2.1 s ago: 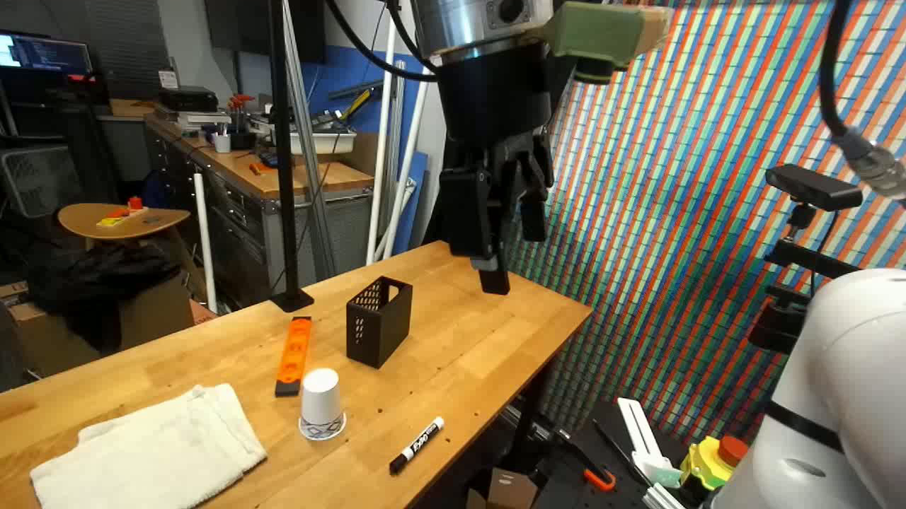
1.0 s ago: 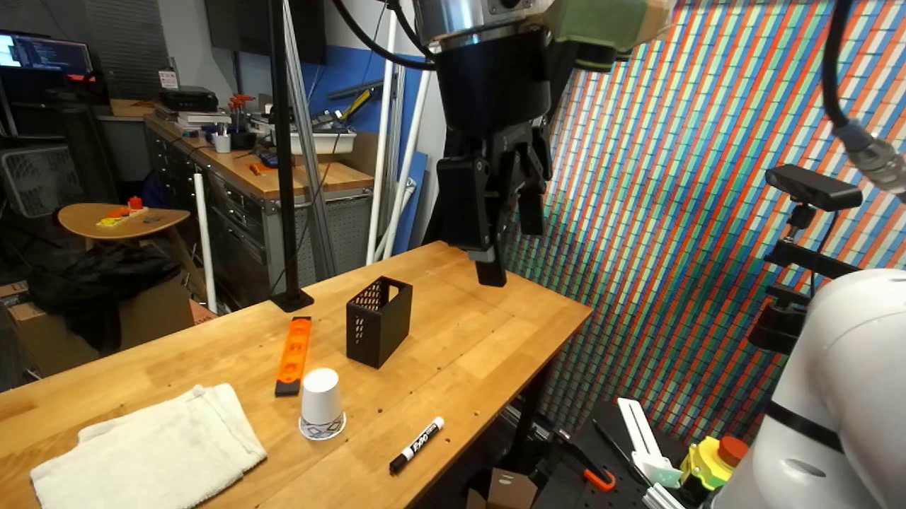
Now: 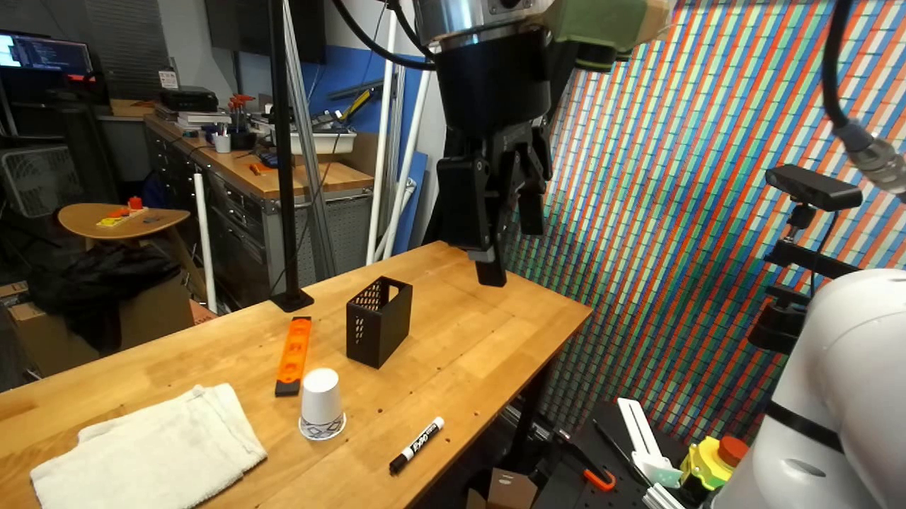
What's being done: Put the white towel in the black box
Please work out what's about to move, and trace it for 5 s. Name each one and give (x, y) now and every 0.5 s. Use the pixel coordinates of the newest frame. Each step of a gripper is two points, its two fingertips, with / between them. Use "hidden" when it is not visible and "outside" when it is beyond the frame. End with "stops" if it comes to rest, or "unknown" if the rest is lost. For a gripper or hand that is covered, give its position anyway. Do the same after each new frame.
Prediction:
white towel: (153, 452) (153, 452) (153, 452) (153, 452) (153, 452) (153, 452) (153, 452) (153, 457) (151, 463) (136, 462) (132, 426)
gripper: (533, 238)/(496, 286) (511, 255)/(475, 312) (348, 290)/(295, 375) (177, 274)/(120, 346) (124, 307)/(75, 368) (94, 366)/(59, 433) (123, 394)/(108, 454) (160, 440)/(155, 496) (158, 462)/(155, 499) (143, 472)/(143, 477) (141, 419)/(141, 419)

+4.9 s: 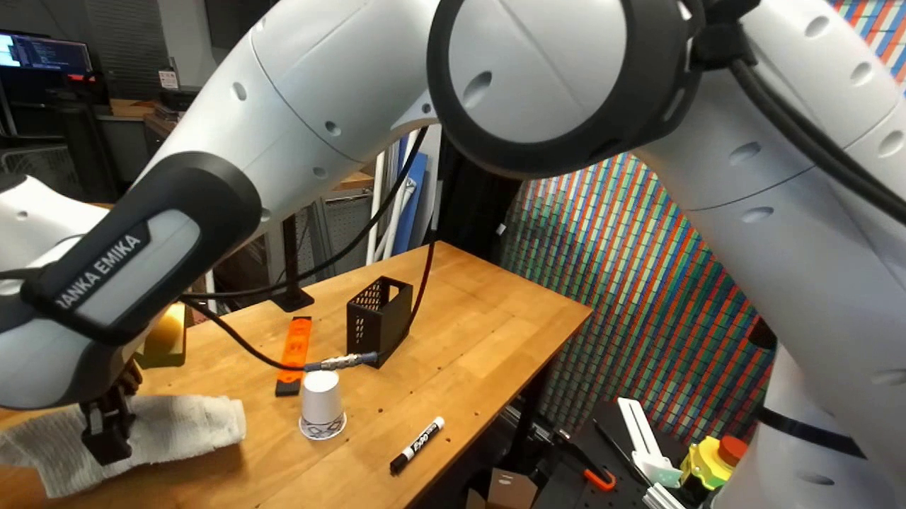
white towel: (122, 440) (199, 334) (314, 268) (368, 258) (377, 272) (377, 281) (379, 287) (378, 290) stops
gripper: (138, 429)/(138, 429) (212, 327)/(212, 327) (321, 256)/(321, 256) (372, 250)/(372, 250) (383, 271)/(383, 271) (382, 284)/(382, 284) (390, 299)/(390, 299) (388, 300)/(388, 300) (389, 296)/(382, 308) (390, 257)/(375, 281) (386, 234)/(373, 255)

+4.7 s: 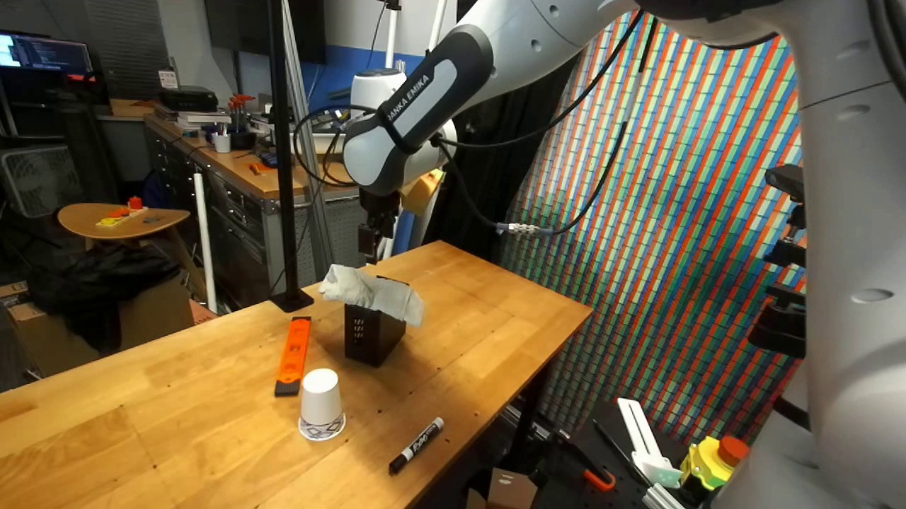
white towel: (372, 293) (372, 293) (372, 293) (372, 293) (372, 296) (375, 307) stops
gripper: (389, 237)/(373, 260) (386, 251)/(377, 266) (388, 280)/(388, 281) (381, 287)/(381, 288) (380, 304)/(380, 305) (381, 318)/(381, 318) (379, 327)/(379, 327) (386, 304)/(386, 305) (391, 263)/(390, 263) (403, 272)/(403, 272) (395, 288)/(395, 289)

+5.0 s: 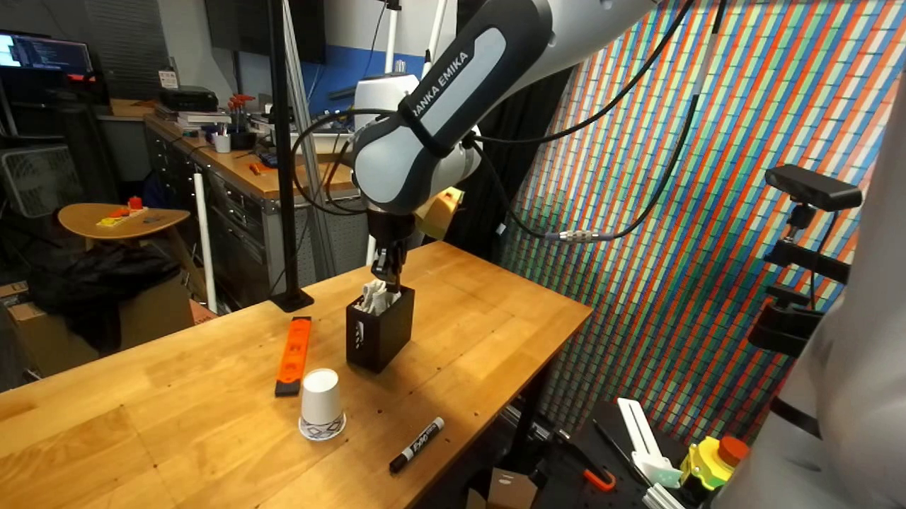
gripper: (395, 288)/(395, 289) (392, 293)/(392, 294) (382, 293)/(382, 294) (381, 295)/(381, 295) (388, 311)/(387, 311) (383, 329)/(383, 329) (382, 325)/(381, 326) (380, 280)/(379, 280) (365, 266)/(365, 267) (365, 275)/(365, 275) (367, 288)/(366, 288)

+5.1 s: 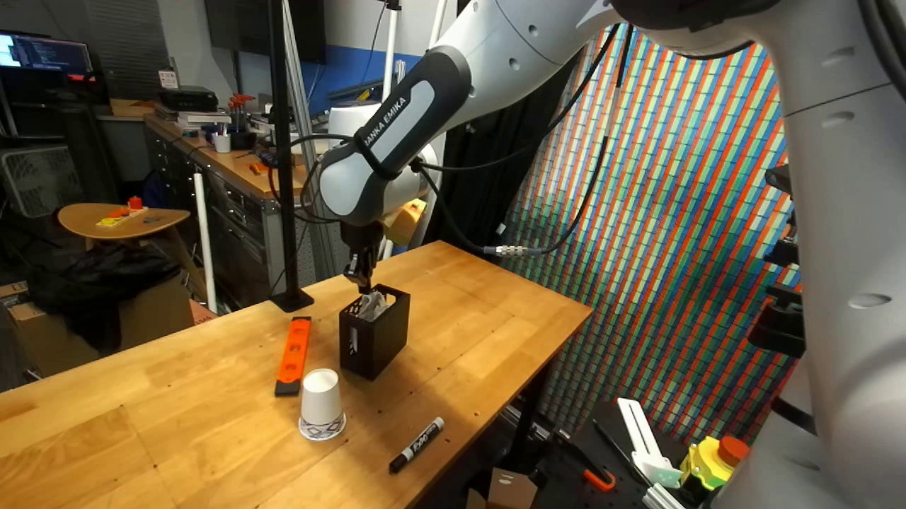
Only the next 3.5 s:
white towel: (371, 321) (371, 322) (371, 324) (371, 327) (369, 334) stops
gripper: (367, 289)/(367, 290) (370, 296)/(370, 296) (373, 304)/(373, 304) (372, 314)/(372, 314) (372, 328)/(372, 328) (367, 337)/(366, 337) (372, 312)/(371, 312) (377, 264)/(377, 264)

